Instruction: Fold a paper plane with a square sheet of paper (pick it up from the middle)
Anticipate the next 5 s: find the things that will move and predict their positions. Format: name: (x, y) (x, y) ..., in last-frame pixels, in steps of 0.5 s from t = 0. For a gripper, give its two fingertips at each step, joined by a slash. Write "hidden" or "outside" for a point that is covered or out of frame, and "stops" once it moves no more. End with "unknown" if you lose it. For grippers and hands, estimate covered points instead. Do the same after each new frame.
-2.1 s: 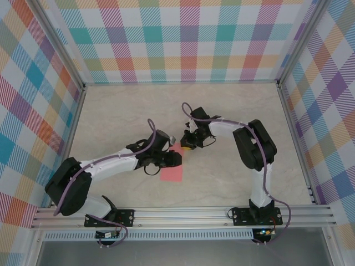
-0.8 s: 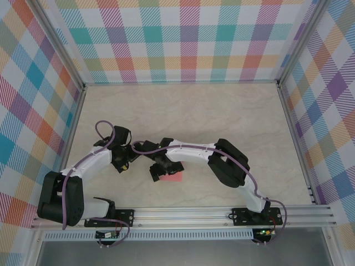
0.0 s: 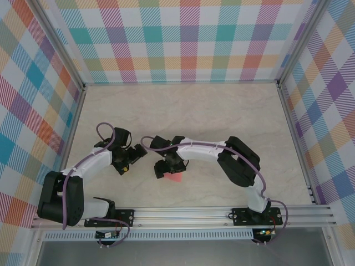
robot's left gripper: (128, 168)/(143, 155) (130, 168)/(145, 155) (139, 165)/(149, 156) (161, 166)/(162, 165) (167, 171)/(167, 171) (168, 171)/(168, 171) (169, 169)/(169, 169) (169, 169)/(169, 169) (172, 162)/(173, 161) (176, 163)/(176, 162) (176, 164)/(177, 163)
robot's right gripper: (162, 175)/(176, 171) (161, 174)/(176, 171) (165, 173)/(177, 171) (168, 170)/(177, 170) (169, 167)/(178, 168) (173, 168)/(183, 166) (170, 174)/(176, 170) (175, 168)/(176, 167) (180, 161)/(180, 161) stops

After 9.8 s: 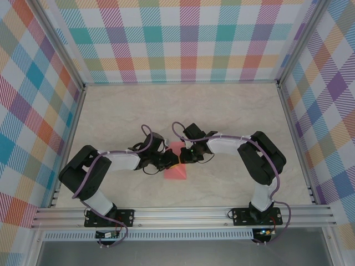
robot's left gripper: (179, 163)/(180, 163) (178, 166)/(179, 166) (177, 167)/(178, 167) (177, 167)/(178, 167) (177, 167)/(177, 167) (177, 167)/(177, 167) (177, 167)/(177, 167) (177, 167)/(177, 167) (177, 167)/(177, 167) (175, 165)/(175, 165) (167, 158)/(167, 158)
robot's right gripper: (182, 161)/(183, 161) (182, 161)/(183, 161) (182, 162)/(183, 162) (183, 161)/(186, 161) (182, 161)/(183, 161) (179, 169)/(179, 169) (182, 177)/(182, 177) (187, 179)/(187, 179) (181, 175)/(181, 175) stops

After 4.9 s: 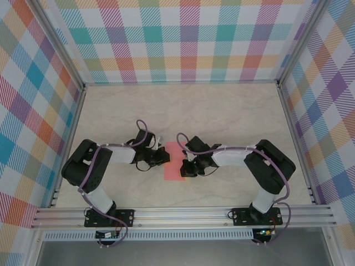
robot's left gripper: (170, 160)/(170, 160) (169, 151)/(169, 151) (171, 161)/(171, 161) (171, 161)/(171, 161) (171, 161)/(171, 161) (171, 161)/(171, 161) (170, 161)/(170, 161) (171, 161)/(171, 161) (171, 161)/(171, 161) (171, 161)/(171, 161) (168, 152)/(177, 148)
robot's right gripper: (182, 176)/(182, 176) (182, 176)/(182, 176) (183, 177)/(183, 177) (177, 169)/(177, 169) (171, 168)/(171, 168) (173, 171)/(173, 171) (182, 179)/(182, 179) (179, 172)/(179, 172) (175, 171)/(175, 171) (190, 183)/(190, 183) (181, 161)/(188, 162)

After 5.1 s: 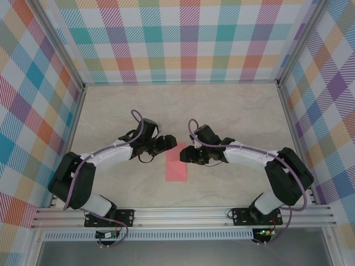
pink sheet of paper: (176, 162) (176, 162) (175, 161) (176, 161) (176, 161) (170, 140) (155, 129) (150, 141) (160, 145) (167, 149) (170, 149)
robot's left gripper: (165, 149)/(176, 145) (155, 162)/(169, 152) (164, 164)/(172, 155) (172, 165)/(177, 159) (176, 162)/(177, 160) (175, 153)/(175, 153) (152, 129)/(152, 129) (158, 141)/(158, 141) (173, 148)/(175, 149) (180, 155)/(189, 156) (180, 158)/(188, 158)
robot's right gripper: (181, 159)/(189, 160) (180, 160)/(184, 161) (180, 158)/(181, 158) (183, 157)/(183, 157) (183, 156)/(186, 157) (193, 139)/(208, 143) (208, 134)/(227, 139) (215, 135)/(234, 142) (220, 138)/(239, 145) (217, 141)/(236, 148) (205, 142)/(216, 148)

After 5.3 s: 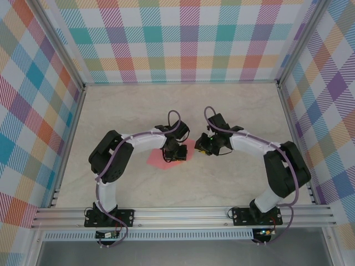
pink sheet of paper: (170, 150) (171, 150) (172, 150) (173, 150) (175, 149) (180, 150) (182, 153) (182, 155) (182, 156) (184, 158) (187, 160)
robot's left gripper: (181, 159)/(183, 159) (182, 157)/(182, 157) (150, 158)/(165, 152) (150, 162)/(166, 154) (157, 161)/(171, 153) (169, 154)/(181, 146) (172, 151)/(184, 144) (146, 155)/(161, 144) (138, 161)/(153, 149) (140, 161)/(155, 149) (161, 154)/(170, 148)
robot's right gripper: (196, 149)/(199, 150) (189, 155)/(191, 156) (190, 156)/(192, 156) (191, 156)/(192, 156) (191, 156)/(192, 156) (191, 156)/(192, 156) (198, 146)/(200, 147) (177, 143)/(179, 144) (169, 157)/(170, 157) (174, 169)/(176, 168) (179, 159)/(187, 158)

